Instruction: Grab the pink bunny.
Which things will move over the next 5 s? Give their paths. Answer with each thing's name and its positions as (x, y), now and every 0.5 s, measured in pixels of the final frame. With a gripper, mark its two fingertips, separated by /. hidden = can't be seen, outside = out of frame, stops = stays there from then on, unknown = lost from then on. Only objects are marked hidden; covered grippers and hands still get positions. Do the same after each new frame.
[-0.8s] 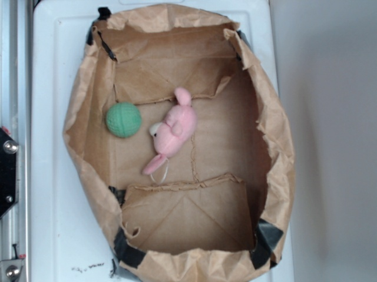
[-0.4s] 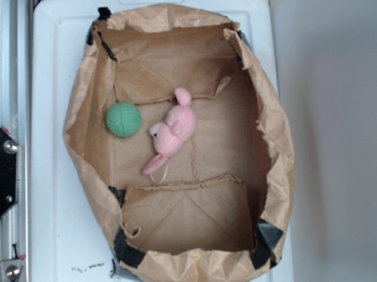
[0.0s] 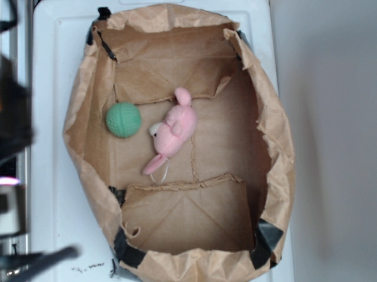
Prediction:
black robot gripper: outside (115, 157)/(119, 84) (159, 159)/(151, 91) (175, 155)/(158, 94) (178, 155)/(159, 94) (171, 161)/(152, 103) (168, 161)/(149, 106) (186, 158)/(165, 106) (204, 155)/(182, 106) (197, 163)/(177, 115) (181, 170)/(166, 124)

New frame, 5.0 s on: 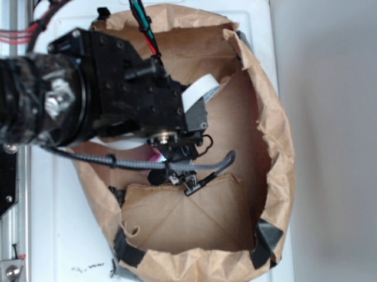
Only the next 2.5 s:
pink plush bunny: (173, 130) (172, 130) (172, 128) (170, 126) (169, 121) (167, 116)
black robot gripper: (181, 170)/(166, 124) (178, 154)/(169, 127) (178, 148)/(172, 125) (178, 143)/(173, 121) (179, 141)/(175, 117) (179, 139)/(176, 113)

